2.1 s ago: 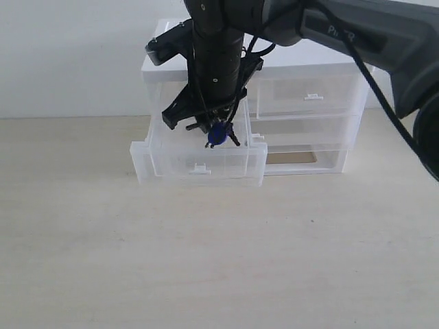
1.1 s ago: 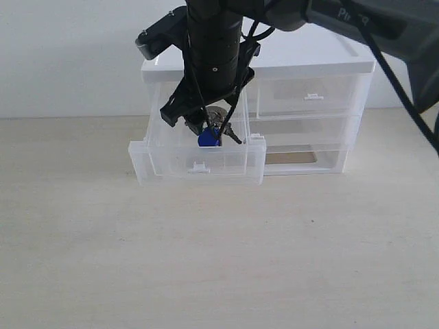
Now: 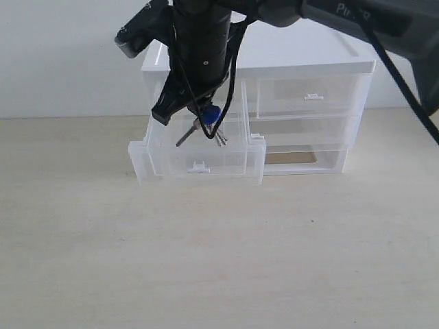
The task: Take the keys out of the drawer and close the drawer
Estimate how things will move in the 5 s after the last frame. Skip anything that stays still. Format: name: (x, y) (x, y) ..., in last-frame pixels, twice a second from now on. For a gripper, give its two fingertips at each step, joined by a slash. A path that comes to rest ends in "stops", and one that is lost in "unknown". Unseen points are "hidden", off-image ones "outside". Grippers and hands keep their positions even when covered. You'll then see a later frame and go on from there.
bunch of keys with blue fob: (203, 125) (197, 95) (168, 107) (133, 151) (165, 270) hidden hidden (278, 232) (273, 241) stops
small clear plastic drawer: (198, 141) (198, 141) (198, 141) (198, 141) hidden (198, 141) (196, 138) (194, 136) (194, 136) (195, 134) (196, 130)
robot's right gripper: (195, 111)/(201, 104) (183, 77)/(190, 69) (149, 20)/(157, 9) (113, 130)/(121, 117) (150, 255)/(156, 242) (251, 244)/(257, 234) (307, 215)/(316, 209) (266, 210)/(290, 193) (277, 204)/(277, 203) (203, 196)/(203, 196) (207, 153)/(207, 153)

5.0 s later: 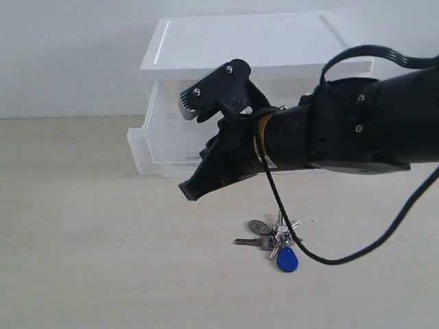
small clear plastic drawer: (196, 132) (199, 112) (200, 98) (200, 95) stops
robot's right gripper: (207, 156)/(207, 156) (216, 119)/(216, 119) (221, 112)/(221, 112) (220, 103)/(220, 103) (326, 20)/(326, 20) outside outside outside outside outside outside

